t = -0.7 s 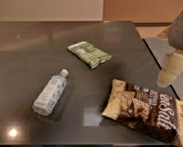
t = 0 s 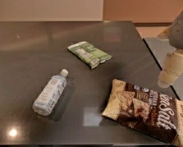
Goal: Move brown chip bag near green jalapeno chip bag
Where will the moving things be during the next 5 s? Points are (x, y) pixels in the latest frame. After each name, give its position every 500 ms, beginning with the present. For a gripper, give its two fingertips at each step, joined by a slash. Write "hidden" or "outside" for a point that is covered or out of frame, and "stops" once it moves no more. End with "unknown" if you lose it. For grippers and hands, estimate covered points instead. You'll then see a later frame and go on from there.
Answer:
brown chip bag: (147, 111) (147, 111) (147, 111) (147, 111) (147, 111) (147, 112) (146, 112) (145, 108) (144, 98) (139, 79) (135, 65)
robot gripper: (162, 86)/(158, 37) (168, 99)/(160, 47) (171, 114)/(161, 59) (169, 127)/(159, 72) (166, 130)/(157, 82) (161, 128)/(154, 90) (157, 126)/(151, 98) (153, 116)/(152, 96) (152, 98)/(152, 86) (147, 78)/(150, 66) (142, 64)/(146, 53)

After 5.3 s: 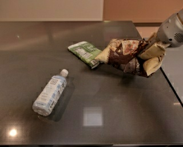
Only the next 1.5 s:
brown chip bag: (132, 57) (128, 55) (124, 59) (123, 63)
robot gripper: (139, 56)/(143, 46) (134, 53)/(138, 44) (131, 56)/(134, 45) (129, 58)/(131, 46)

